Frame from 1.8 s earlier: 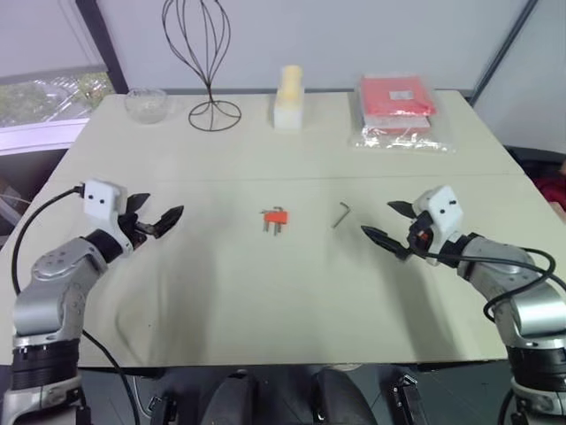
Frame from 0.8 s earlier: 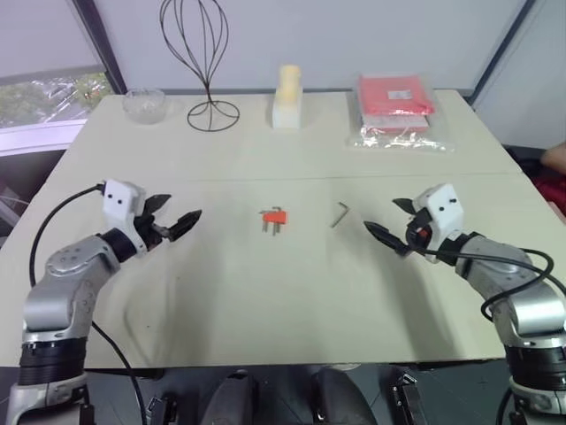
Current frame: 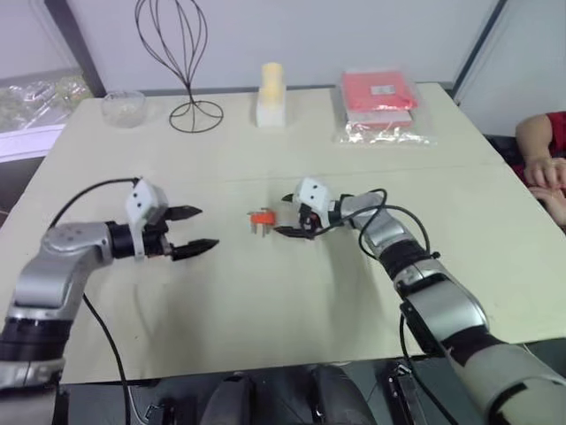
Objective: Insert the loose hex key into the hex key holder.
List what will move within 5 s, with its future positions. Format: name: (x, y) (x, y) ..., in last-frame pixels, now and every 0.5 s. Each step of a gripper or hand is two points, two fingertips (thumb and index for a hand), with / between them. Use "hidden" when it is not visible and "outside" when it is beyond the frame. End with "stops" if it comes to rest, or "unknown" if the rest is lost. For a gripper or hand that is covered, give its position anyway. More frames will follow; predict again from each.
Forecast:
orange hex key holder with keys: (262, 220) (260, 220) (256, 220) (249, 153) (249, 152) (250, 152) (250, 155) (251, 171) (252, 188) (253, 198) (253, 198)
left gripper: (203, 211)/(219, 241) (202, 219)/(222, 246) (198, 219)/(221, 244) (217, 140)/(236, 158) (233, 141)/(247, 154) (250, 143)/(259, 151) (260, 147)/(266, 152) (261, 164)/(267, 170) (262, 182)/(268, 187) (263, 193)/(268, 198) (263, 192)/(269, 198)
right gripper: (281, 199)/(273, 228) (272, 203)/(264, 233) (265, 212)/(261, 226) (256, 141)/(262, 158) (256, 140)/(262, 157) (256, 139)/(262, 156) (264, 142)/(268, 160) (294, 165)/(290, 181) (325, 189)/(313, 201) (342, 203)/(325, 212) (339, 206)/(327, 212)
human hand on the left: (563, 176)/(555, 187) (542, 181)/(529, 191) (545, 186)/(535, 197) (539, 183)/(531, 194) (538, 181)/(529, 192) (537, 179)/(527, 189) (537, 179)/(527, 188) (543, 183)/(533, 192) (549, 187)/(539, 196) stops
human hand on the right: (547, 191)/(530, 189) (547, 177)/(532, 188) (550, 178)/(537, 187) (548, 174)/(534, 183) (546, 173)/(531, 182) (543, 172)/(529, 181) (542, 172)/(528, 181) (547, 175)/(534, 184) (552, 179)/(539, 188) stops

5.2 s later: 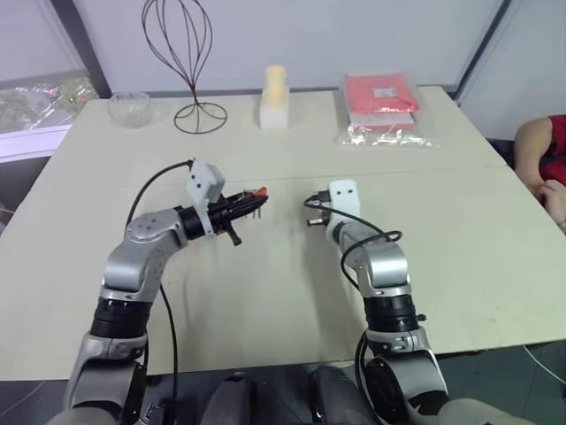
orange hex key holder with keys: (253, 198) (254, 198) (254, 200) (252, 205) (262, 172) (274, 151) (273, 142) (272, 147) (269, 163) (271, 170) (274, 151)
metal L-shaped hex key: hidden hidden hidden hidden (300, 85) (287, 93) (285, 96) (285, 100) (280, 114) stops
left gripper: (263, 192)/(269, 197) (264, 192)/(269, 197) (264, 194)/(269, 200) (262, 198)/(267, 205) (272, 166)/(278, 172) (284, 143)/(291, 149) (282, 133)/(290, 139) (282, 138)/(289, 144) (279, 155)/(285, 161) (280, 163)/(287, 169) (283, 143)/(290, 149)
right gripper: (338, 207)/(330, 212) (336, 205)/(332, 209) (334, 205)/(330, 208) (334, 203)/(330, 206) (303, 65)/(300, 69) (290, 73)/(287, 76) (289, 75)/(285, 79) (288, 79)/(284, 83) (279, 95)/(275, 98) stops
human hand on the right: (551, 182)/(539, 189) (548, 177)/(535, 186) (545, 175)/(532, 184) (547, 178)/(533, 187) (551, 178)/(538, 187) (552, 177)/(539, 187) (551, 176)/(538, 186) (549, 176)/(536, 186) (547, 179)/(534, 187) (543, 177)/(529, 184) (531, 172)/(517, 174)

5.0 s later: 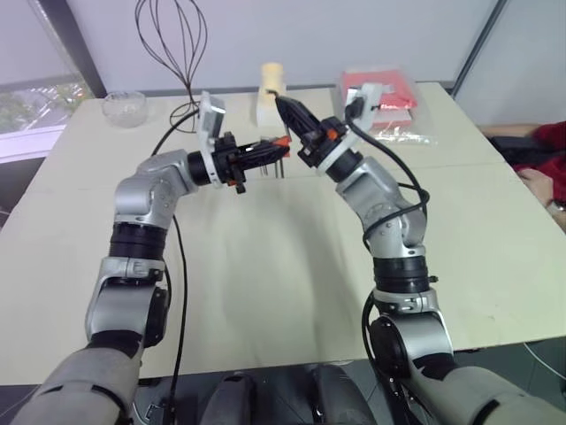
orange hex key holder with keys: (274, 151) (276, 160) (279, 158) (273, 156) (273, 164) (271, 158) stops
metal L-shaped hex key: (281, 113) (279, 116) (279, 116) (279, 114) (279, 114) (279, 115) (280, 116) (281, 118) (280, 125) (280, 132) (275, 150)
left gripper: (283, 143)/(290, 149) (286, 151)/(293, 158) (288, 151)/(295, 156) (283, 148)/(290, 153) (283, 156)/(290, 161) (279, 150)/(287, 155) (279, 149)/(287, 155) (279, 149)/(287, 154) (277, 152)/(284, 157) stops
right gripper: (279, 96)/(275, 99) (277, 97)/(272, 101) (277, 97)/(272, 101) (281, 96)/(277, 99) (280, 96)/(277, 99) (281, 95)/(277, 98) (282, 96)/(278, 100) (283, 98)/(280, 102) (282, 105)/(279, 110) (284, 113)/(281, 117) (283, 129)/(277, 136)
human hand on the left: outside (501, 112)/(486, 123) (507, 112)/(488, 122) (509, 113)/(492, 123) (511, 110)/(493, 116) outside outside outside (552, 167)/(536, 181) stops
human hand on the right: (531, 172)/(517, 174) (528, 130)/(492, 129) (527, 104)/(486, 108) (527, 101)/(486, 106) (533, 105)/(492, 112) (555, 193)/(538, 192) (555, 189)/(535, 184) (554, 186)/(532, 176) (553, 182)/(533, 169) stops

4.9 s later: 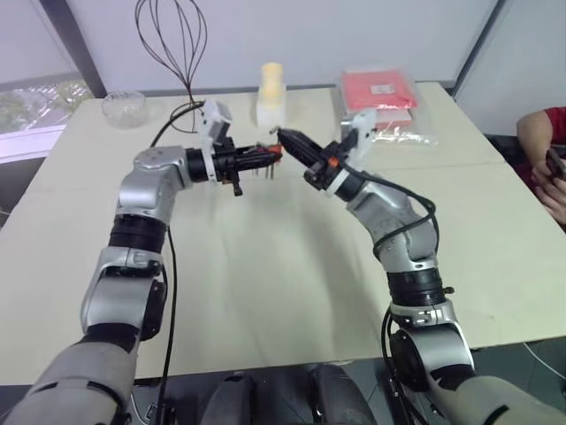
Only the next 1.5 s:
orange hex key holder with keys: (267, 157) (265, 159) (259, 198) (253, 227)
metal L-shaped hex key: (276, 148) (273, 157) (269, 200) (264, 227)
left gripper: (276, 151)/(282, 156) (273, 153)/(279, 158) (267, 191)/(273, 195) (264, 220)/(269, 224)
right gripper: (280, 128)/(278, 134) (295, 131)/(276, 144) (302, 150)/(277, 169) (302, 161)/(276, 182)

